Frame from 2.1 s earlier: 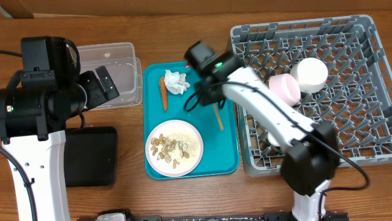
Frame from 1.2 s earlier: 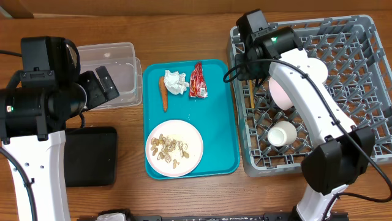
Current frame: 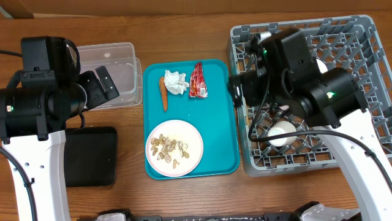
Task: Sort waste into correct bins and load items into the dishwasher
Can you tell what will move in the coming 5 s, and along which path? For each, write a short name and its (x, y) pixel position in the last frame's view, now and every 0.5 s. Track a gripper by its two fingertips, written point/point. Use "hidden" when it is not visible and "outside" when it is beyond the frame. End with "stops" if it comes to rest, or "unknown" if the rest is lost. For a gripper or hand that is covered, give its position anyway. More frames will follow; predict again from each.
red wrapper: (198, 81) (198, 81) (198, 81) (198, 81) (198, 81) (198, 81) (198, 81) (198, 82) (198, 83) (170, 78) (123, 71)
robot's left gripper: (76, 103)/(111, 85) (76, 103)/(111, 85) (76, 103)/(111, 85) (75, 103)/(111, 85) (75, 103)/(111, 85) (75, 103)/(111, 85) (110, 75)/(142, 61) (180, 63)/(205, 63) (189, 73)/(209, 75) (198, 73)/(198, 73) (111, 62)/(111, 61)
robot's right gripper: (231, 90)/(266, 80) (274, 87)/(317, 77) (291, 99)/(331, 94) (278, 124)/(312, 118) (275, 126)/(308, 120) stops

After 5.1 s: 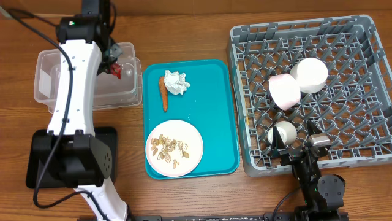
crumpled white napkin: (176, 82) (176, 82) (176, 83) (175, 82) (130, 77) (84, 86) (73, 94) stops
orange carrot: (163, 93) (163, 93) (164, 93) (164, 94) (157, 96) (154, 96) (154, 96) (156, 96) (159, 98) (144, 103) (116, 109)
robot's left gripper: (100, 67)/(105, 63) (111, 62)/(132, 48) (163, 79)/(185, 78) (172, 82)/(176, 82) (121, 61)/(121, 61) (102, 74)/(123, 66) (148, 94)/(164, 90) (148, 100)/(160, 96) (156, 94)/(161, 93) (157, 75)/(162, 74) (110, 108)/(115, 105)

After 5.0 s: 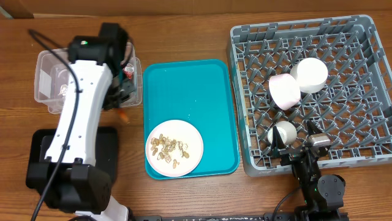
orange carrot: (116, 109) (96, 143) (98, 148) stops
pale pink plate: (174, 148) (174, 148) (174, 148) (174, 148) (174, 148) (175, 144) (175, 129) (176, 117) (165, 105) (122, 116) (93, 136)
peanut and rice scraps: (172, 149) (172, 149) (172, 149) (172, 149) (172, 149) (173, 144) (171, 124) (172, 110) (161, 100) (119, 116) (91, 146)
robot's left gripper: (110, 108)/(115, 105) (87, 148)/(90, 144) (91, 150)/(105, 129) (154, 114)/(172, 111) (198, 134)/(209, 138) (196, 137)/(203, 141) (202, 131)/(202, 131) (200, 126)/(200, 126) (192, 113)/(193, 113) (148, 102)/(148, 101) (113, 118)/(113, 118)

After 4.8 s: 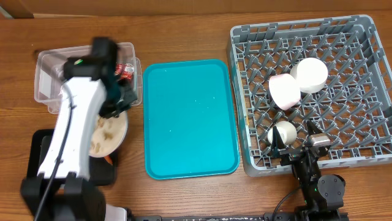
pale pink plate: (98, 128) (86, 147) (82, 144) (75, 134) (82, 122) (131, 67) (225, 46) (251, 64) (258, 84) stops
peanut and rice scraps: (97, 135) (83, 163) (86, 165) (86, 161) stops
robot's left gripper: (124, 110)/(124, 110) (102, 126)/(102, 126) (82, 130)/(82, 129) (74, 129)/(74, 129) (75, 128)/(75, 128) (139, 67)/(139, 67) (240, 53)/(240, 53) (250, 61)/(253, 59) (217, 81)/(241, 72) (93, 87)/(136, 81) (60, 111)/(108, 100)

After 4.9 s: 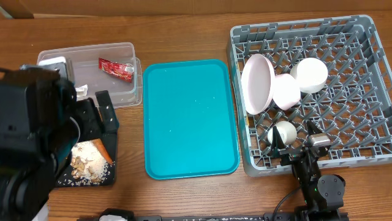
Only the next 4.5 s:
robot's left gripper: (61, 110)/(109, 100) (62, 103)/(110, 93) (67, 106)/(111, 99) (91, 132)/(126, 128) (105, 131)/(137, 129) stops

